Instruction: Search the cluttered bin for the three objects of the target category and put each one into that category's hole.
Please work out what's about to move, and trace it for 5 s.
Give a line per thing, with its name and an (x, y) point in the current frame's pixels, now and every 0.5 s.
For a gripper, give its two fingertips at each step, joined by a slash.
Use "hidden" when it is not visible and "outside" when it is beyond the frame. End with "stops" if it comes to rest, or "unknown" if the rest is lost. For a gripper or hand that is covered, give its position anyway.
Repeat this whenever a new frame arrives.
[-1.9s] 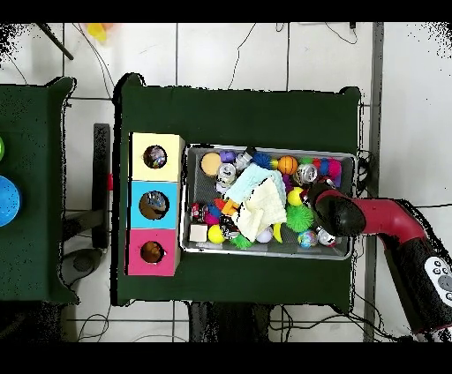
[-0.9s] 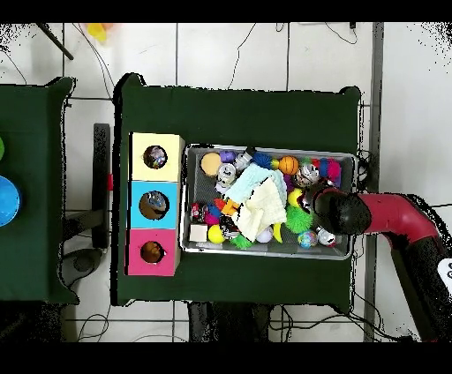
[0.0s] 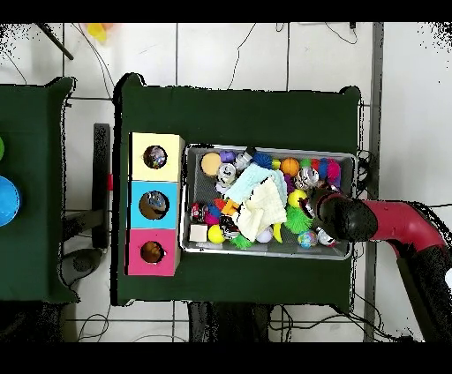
gripper: (304, 196)/(315, 187) (310, 200)/(320, 192) (310, 204)/(321, 196) (310, 202)/(320, 194) (311, 198)/(321, 190) (311, 198)/(321, 189) (312, 195)/(322, 186) (314, 187)/(323, 179) stops

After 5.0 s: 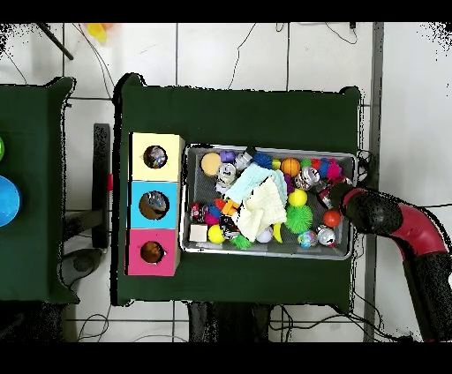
crushed gray can: (323, 188) (321, 196) (319, 210) (310, 229) (278, 242) (221, 247) (173, 255) (179, 254) (192, 247) (187, 256) (179, 267)
gripper: (314, 187)/(323, 179) (314, 200)/(321, 191) (316, 210)/(324, 201) (311, 230)/(320, 220) (274, 244)/(285, 235) (221, 244)/(235, 239) (175, 246)/(190, 246) (177, 252)/(191, 255) (193, 241)/(206, 245) (189, 248)/(202, 252) (177, 269)/(190, 272)

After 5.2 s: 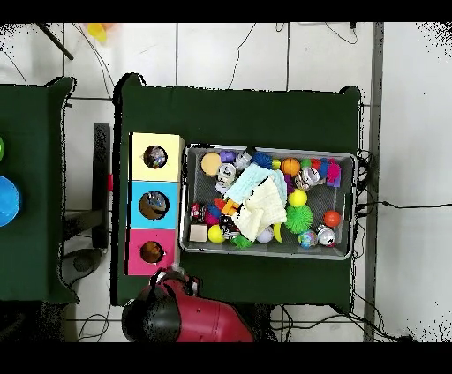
crushed gray can: (175, 272) (161, 275) (158, 279) (168, 271) (172, 262) (171, 257) (168, 254) (155, 243) hidden hidden hidden
gripper: (178, 268)/(190, 272) (164, 273)/(176, 277) (159, 279)/(172, 283) (172, 269)/(184, 274) (175, 260)/(187, 265) (175, 254)/(187, 259) (175, 253)/(187, 258) (161, 242)/(174, 245) (143, 234)/(157, 238) (156, 221)/(170, 225) (160, 216)/(173, 220)

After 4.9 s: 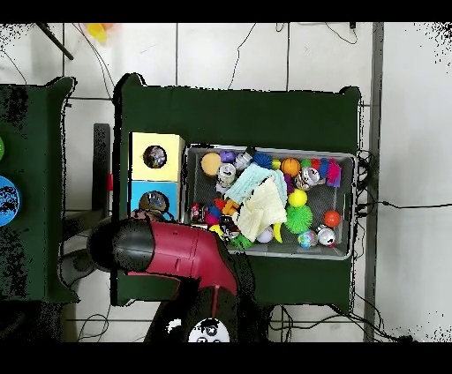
gripper: (160, 216)/(174, 220) (155, 215)/(168, 219) (158, 212)/(171, 216) (163, 207)/(175, 210) (162, 207)/(175, 210) (156, 209)/(168, 212) (145, 209)/(159, 212) (149, 207)/(163, 211) stops

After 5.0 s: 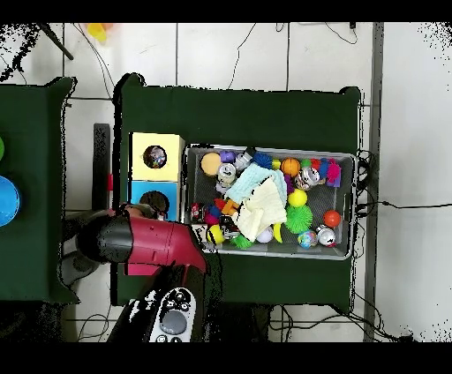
gripper: (150, 207)/(162, 211) (149, 202)/(162, 205) (146, 194)/(161, 197) (146, 193)/(161, 196) (146, 193)/(161, 197) (159, 197)/(173, 201) (206, 206)/(220, 213) (248, 218)/(261, 225) (247, 224)/(260, 228) (236, 233)/(249, 235) (241, 231)/(253, 233)

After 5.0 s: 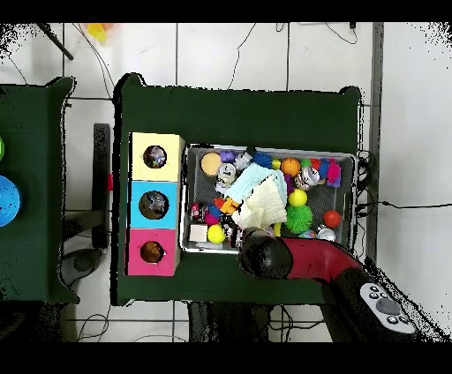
cream cloth: (262, 207) (263, 206) (263, 205) (263, 205) (263, 205) (265, 199) (268, 186) (268, 183) stops
light blue cloth: (256, 186) (256, 186) (256, 186) (256, 186) (256, 186) (256, 182) (257, 176) stops
gripper: (240, 231)/(253, 233) (247, 228)/(260, 229) (244, 225)/(257, 226) (243, 223)/(255, 223) (243, 223)/(255, 223) (244, 219)/(256, 219) (245, 208)/(258, 208) (245, 203)/(257, 202) (246, 205)/(258, 205) (250, 203)/(262, 203) (252, 207)/(264, 207)

